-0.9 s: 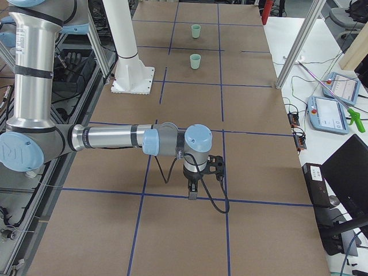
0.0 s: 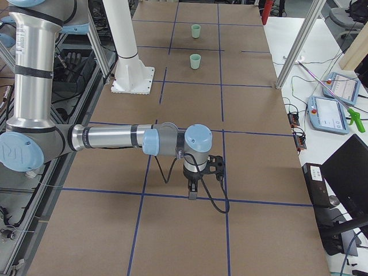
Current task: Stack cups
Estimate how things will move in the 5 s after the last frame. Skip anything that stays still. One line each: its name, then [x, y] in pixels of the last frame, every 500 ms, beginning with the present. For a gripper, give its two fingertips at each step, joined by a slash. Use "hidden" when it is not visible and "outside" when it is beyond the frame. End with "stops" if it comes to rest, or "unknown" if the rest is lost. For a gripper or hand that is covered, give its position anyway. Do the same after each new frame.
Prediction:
light green cup: [196, 31] [196, 31] [196, 31] [196, 31] [197, 31] [199, 35] [201, 39] [201, 44] [197, 51] [196, 55] [195, 59]
right gripper: outside [203, 12]/[203, 8] [201, 17]/[201, 14] [199, 22]/[199, 20] [197, 28]/[197, 26] [198, 31]/[198, 30] [200, 34]/[200, 33] [199, 39]/[199, 38] [195, 45]/[194, 44] [197, 47]/[194, 43] [199, 47]/[194, 41]

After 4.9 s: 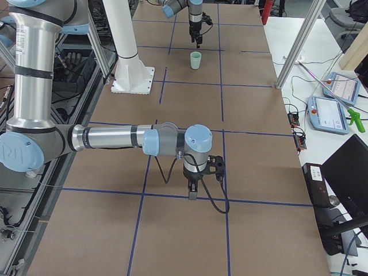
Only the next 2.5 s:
right gripper: [198, 48]/[193, 43] [203, 40]/[199, 34] outside outside outside outside

